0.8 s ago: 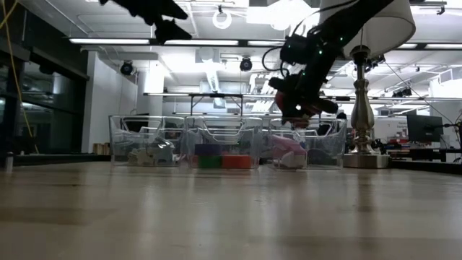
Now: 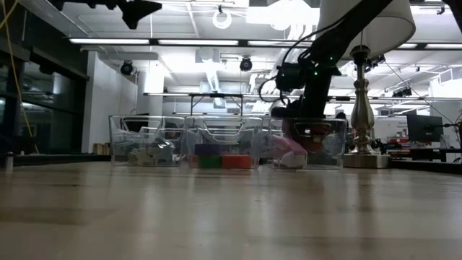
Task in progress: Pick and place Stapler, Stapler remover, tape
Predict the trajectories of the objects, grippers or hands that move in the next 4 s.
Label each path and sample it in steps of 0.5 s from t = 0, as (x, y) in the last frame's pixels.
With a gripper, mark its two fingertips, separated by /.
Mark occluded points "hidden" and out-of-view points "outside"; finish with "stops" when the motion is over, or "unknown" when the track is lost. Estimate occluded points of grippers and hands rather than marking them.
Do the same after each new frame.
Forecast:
red tape dispenser: (302, 136) (302, 142) (303, 147) (303, 153) stops
robot's left gripper: (163, 6)/outside (151, 15)/outside (138, 30)/outside (130, 62)/(121, 30) (126, 78)/(116, 45) (126, 86)/(120, 54) stops
robot's right gripper: (296, 151)/(307, 153) (297, 156)/(309, 158) (292, 147)/(311, 152) (279, 106)/(295, 114) (252, 75)/(263, 88) (279, 70)/(287, 90) (325, 46)/(327, 72) (338, 62)/(339, 84) (337, 75)/(341, 92)

